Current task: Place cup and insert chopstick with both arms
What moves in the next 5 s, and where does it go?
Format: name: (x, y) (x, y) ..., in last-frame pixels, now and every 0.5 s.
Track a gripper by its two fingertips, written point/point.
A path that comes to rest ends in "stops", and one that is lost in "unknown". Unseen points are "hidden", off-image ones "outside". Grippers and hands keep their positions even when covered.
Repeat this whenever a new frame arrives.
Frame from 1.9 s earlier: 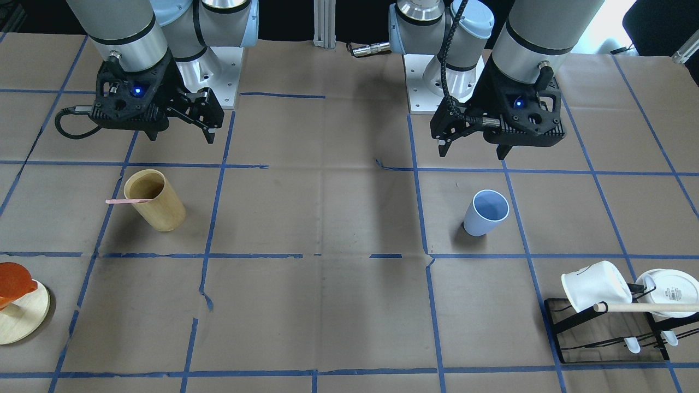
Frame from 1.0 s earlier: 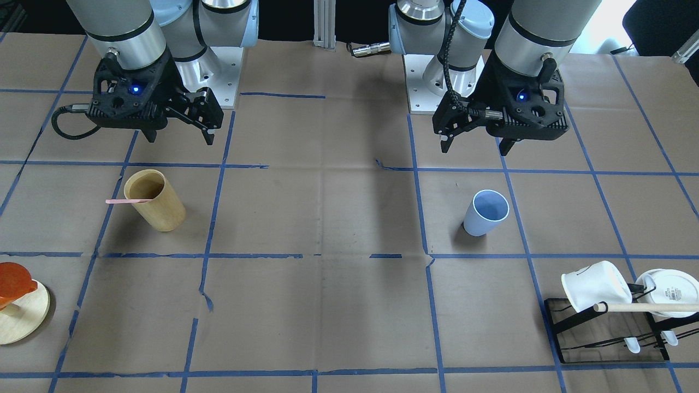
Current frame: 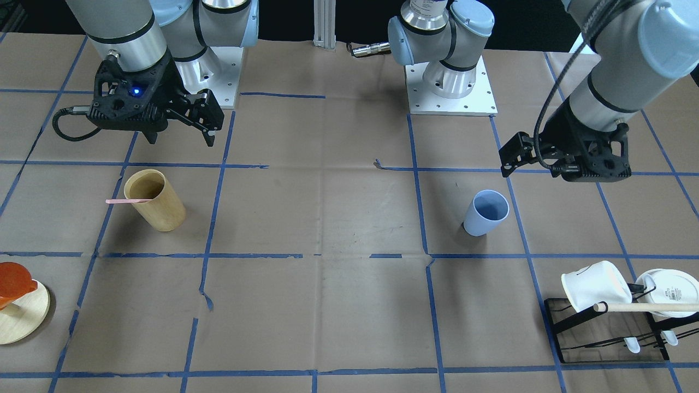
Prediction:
light blue cup: (486, 213) (486, 213) (486, 213) (486, 213) (482, 214) (459, 220) (398, 233) (351, 242) (335, 240) (324, 238) (328, 239)
robot's left gripper: (549, 172)/(504, 172) (540, 197)/(501, 199) (526, 202)/(490, 205) (515, 207)/(490, 208) (504, 209)/(502, 209) (477, 212)/(475, 212) (411, 222)/(409, 222) (357, 228)/(355, 228) (344, 226)/(342, 227) (343, 228)/(341, 228) (357, 225)/(325, 230)
robot's right gripper: (210, 143)/(157, 140) (210, 143)/(157, 140) (210, 144)/(157, 141) (209, 145)/(157, 142) (187, 150)/(135, 149) (144, 175)/(93, 172) (125, 190)/(79, 182) (126, 203)/(84, 191) (130, 215)/(88, 204) (130, 216)/(94, 207) (134, 211)/(105, 204)

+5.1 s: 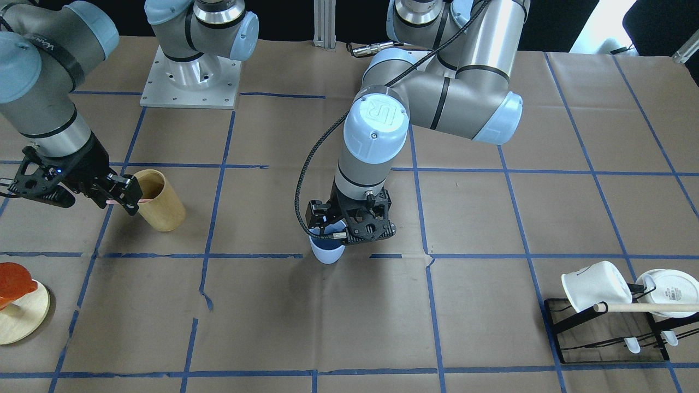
pink chopstick: (138, 201) (136, 201) (126, 196) (115, 191) (95, 185) (121, 188) (176, 196) (223, 204) (253, 209) (283, 214) (302, 217)
robot's left gripper: (361, 223)/(325, 229) (404, 200)/(359, 204) (467, 160)/(416, 157) (508, 158)/(455, 156) (514, 156)/(462, 155) (514, 151)/(462, 150) stops
robot's right gripper: (134, 211)/(106, 204) (132, 208)/(116, 205) (126, 203)/(122, 202) (111, 198)/(107, 197) (71, 187)/(66, 186) (108, 184)/(104, 183) (181, 192)/(176, 192) (241, 207)/(236, 207) (275, 205)/(270, 204) (278, 222)/(274, 221) (297, 217)/(293, 216)

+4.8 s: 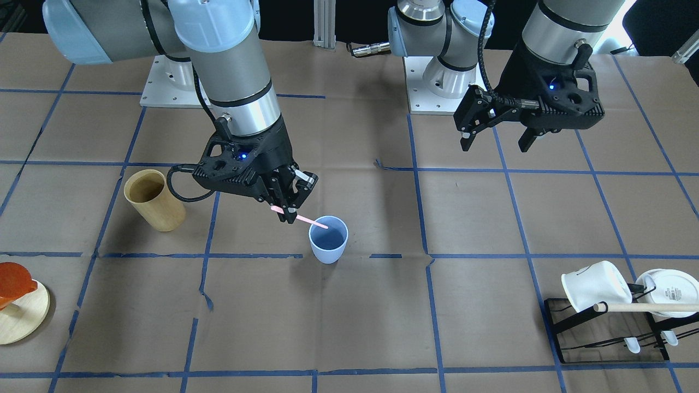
pink chopstick: (300, 217) (304, 217) (308, 217) (311, 221) (315, 232) (318, 242) (320, 248) stops
robot's right gripper: (289, 220)/(285, 219) (304, 216)/(300, 215) (304, 217)/(299, 216) (303, 220)/(297, 218) (318, 223)/(284, 213) (295, 223)/(248, 213) (218, 175)/(162, 168) (184, 134)/(127, 126) (169, 118)/(114, 112) (183, 130)/(133, 123) (187, 151)/(136, 144)

